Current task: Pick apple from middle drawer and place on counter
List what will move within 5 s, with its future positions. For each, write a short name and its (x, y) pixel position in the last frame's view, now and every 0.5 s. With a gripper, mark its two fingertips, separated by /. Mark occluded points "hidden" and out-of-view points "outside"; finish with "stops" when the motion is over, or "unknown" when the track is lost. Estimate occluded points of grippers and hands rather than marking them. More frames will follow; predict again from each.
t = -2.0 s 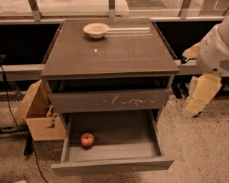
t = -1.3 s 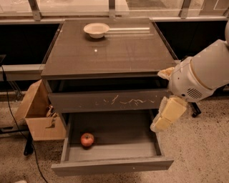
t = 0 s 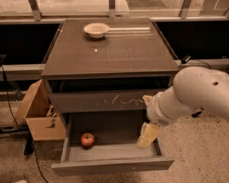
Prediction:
robot gripper: (141, 147)/(144, 97) (128, 152)/(134, 108) (120, 155)/(128, 113) (116, 156)/(124, 116) (114, 155)/(122, 118) (109, 153)/(117, 120) (102, 153)/(110, 123) (100, 152)/(108, 123) (93, 150)/(101, 121) (90, 153)/(97, 123) (87, 153)/(95, 125)

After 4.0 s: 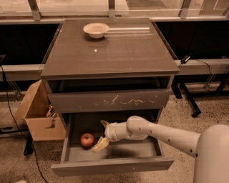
red apple: (87, 140) (87, 140) (87, 140) (87, 140) (87, 140) (89, 140) (92, 140) (100, 137) (101, 135) (105, 134) (108, 128)
robot gripper: (93, 150)/(101, 121) (90, 153)/(97, 123) (87, 153)/(95, 125) (85, 152)/(93, 126) (82, 151)/(91, 128) (85, 149)/(92, 130) (87, 147)/(93, 132) (95, 144)/(101, 128) (97, 144)/(102, 127) (102, 143)/(104, 124) (106, 139)/(105, 118)

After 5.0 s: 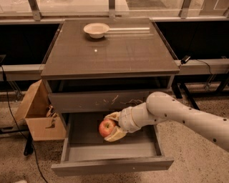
red apple: (108, 128) (109, 123) (108, 116) (109, 106) (110, 90) (112, 77) (114, 65) (116, 53) (117, 48) (119, 45) (118, 43)
robot gripper: (106, 139)/(105, 118) (106, 134)/(106, 113) (105, 128)/(106, 106) (105, 117)/(107, 95) (107, 100)/(108, 79) (108, 88)/(111, 67) (109, 75)/(114, 55) (109, 63)/(117, 44) (110, 56)/(119, 40) (111, 52)/(120, 38) (110, 49)/(120, 36)

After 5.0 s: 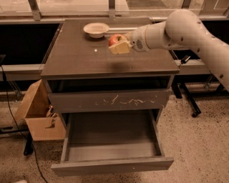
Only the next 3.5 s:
red apple: (118, 43) (119, 44) (121, 46) (122, 47) (124, 47) (125, 48) stops
robot gripper: (110, 49)/(120, 36) (111, 49)/(120, 38) (113, 49)/(120, 40) (114, 49)/(120, 41) (115, 48)/(122, 41) (116, 49)/(122, 41) (114, 50)/(122, 42) (112, 51)/(122, 42)

